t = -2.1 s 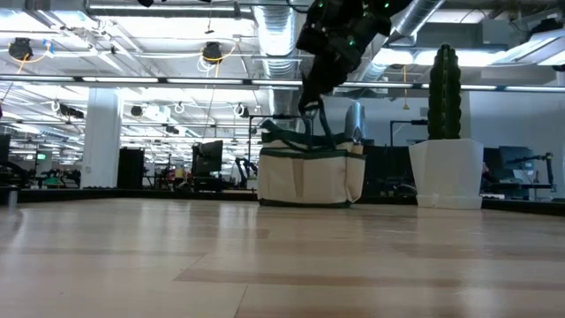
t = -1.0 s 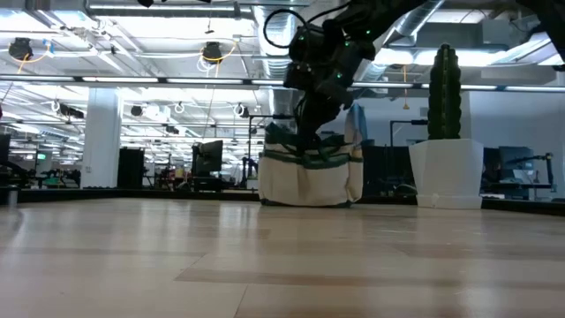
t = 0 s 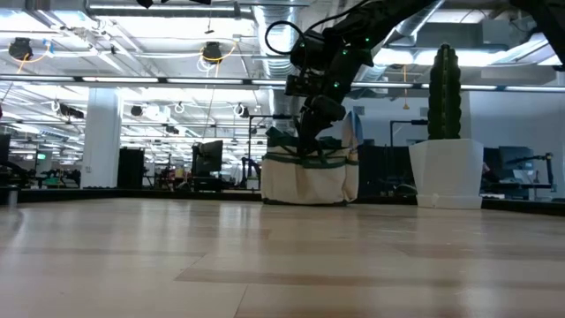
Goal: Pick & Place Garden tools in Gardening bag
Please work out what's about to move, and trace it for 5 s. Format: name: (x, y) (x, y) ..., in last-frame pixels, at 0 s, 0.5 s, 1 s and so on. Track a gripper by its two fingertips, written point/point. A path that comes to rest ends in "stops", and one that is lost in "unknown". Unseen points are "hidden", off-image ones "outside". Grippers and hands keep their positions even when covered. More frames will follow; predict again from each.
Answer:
robot's right gripper: (298, 151)/(298, 151) (301, 153)/(301, 152) (297, 131)/(296, 130) (296, 122)/(295, 121) (303, 109)/(301, 110) (325, 115)/(322, 117) (307, 99)/(307, 99) (287, 121)/(287, 121) (283, 126)/(283, 126) (279, 121)/(279, 121) (296, 133)/(296, 133)

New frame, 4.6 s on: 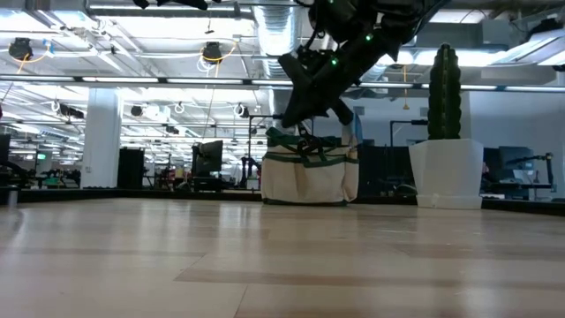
canvas gardening bag with green trim: (310, 170) (311, 170) (311, 170) (312, 170) (312, 170) (312, 170) (312, 170) (314, 170) (318, 170) (323, 170) (327, 170)
dark pruning shears: (310, 150) (312, 150) (314, 150) (315, 150) (314, 150) (314, 150) (314, 150) (316, 150) (321, 151) (326, 152) (326, 151)
metal garden trowel: (351, 150) (353, 151) (355, 151) (356, 151) (356, 151) (356, 151) (356, 151) (357, 151) (361, 150) (365, 149) (367, 149)
robot's right gripper: (282, 123)/(282, 123) (297, 133)/(297, 133) (303, 132)/(303, 132) (312, 139)/(312, 139) (315, 104)/(315, 104) (314, 121)/(316, 123) (310, 111)/(312, 114) (304, 130)/(306, 131) (303, 124)/(303, 124) (311, 122)/(311, 122) (312, 123)/(312, 123)

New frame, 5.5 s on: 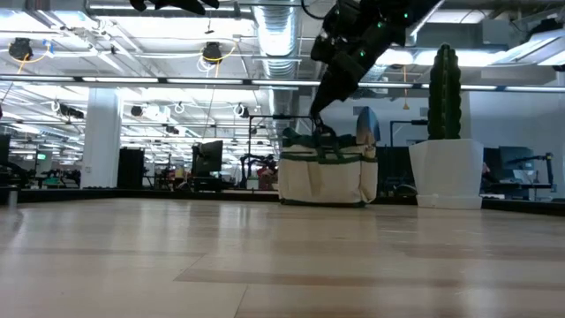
canvas gardening bag with green trim: (328, 170) (328, 170) (328, 170) (328, 170) (338, 170) (349, 170) (359, 170) stops
dark pruning shears: (325, 146) (318, 95) (315, 68) (320, 118) hidden hidden hidden hidden hidden hidden hidden
metal garden trowel: (368, 149) (368, 149) (368, 149) (368, 149) (379, 149) (390, 149) (402, 149) stops
robot's left gripper: (204, 10)/(217, 4) (204, 10)/(217, 4) (204, 10)/(217, 4) (205, 10)/(217, 4) (204, 10)/(216, 4) (204, 10)/(216, 4) (208, 11)/(219, 5) (226, 18)/(228, 17) outside outside outside
robot's right gripper: (310, 114)/(310, 114) (305, 60)/(305, 60) (306, 29)/(306, 29) (306, 80)/(306, 80) (306, 127)/(306, 127) (311, 110)/(312, 111) (365, 77)/(366, 78) (370, 55)/(370, 55) (358, 23)/(358, 23) outside outside

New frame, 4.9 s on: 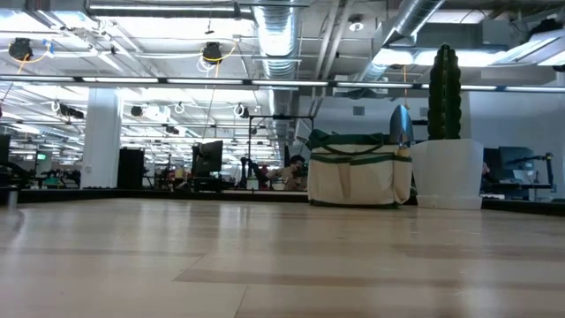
robot's left gripper: outside outside outside outside outside outside outside (136, 34)/(136, 34) (142, 64)/(141, 63) stops
robot's right gripper: outside outside outside outside outside outside (456, 16)/(456, 16) (441, 83)/(441, 83) stops

